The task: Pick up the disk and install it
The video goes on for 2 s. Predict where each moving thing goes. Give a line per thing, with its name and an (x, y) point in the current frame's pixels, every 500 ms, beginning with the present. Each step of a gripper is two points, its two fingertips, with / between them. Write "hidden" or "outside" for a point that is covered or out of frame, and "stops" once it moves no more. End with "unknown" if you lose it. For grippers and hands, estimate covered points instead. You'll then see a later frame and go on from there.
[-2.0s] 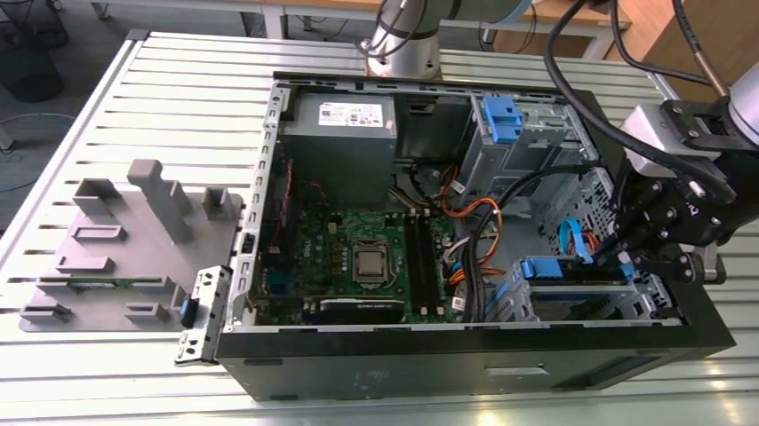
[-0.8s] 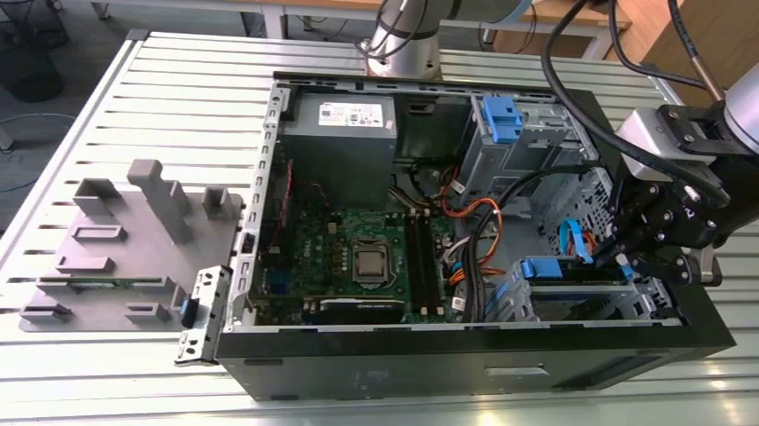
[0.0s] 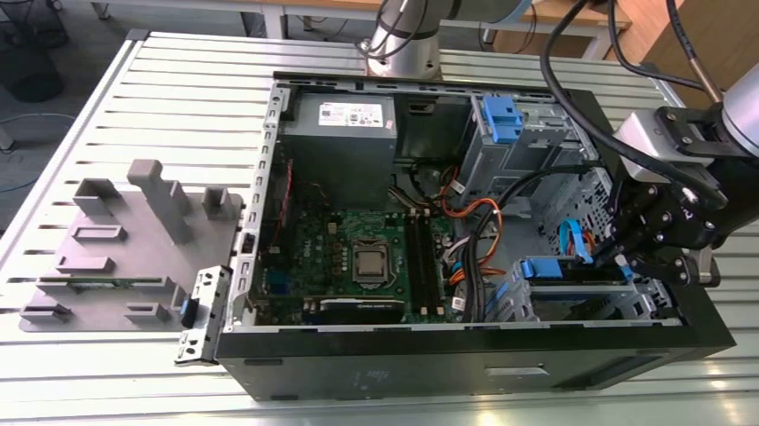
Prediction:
black robot gripper: (584, 264)/(587, 269) (585, 260)/(590, 268) (587, 256)/(593, 267) (588, 253)/(596, 266) (589, 250)/(599, 265)

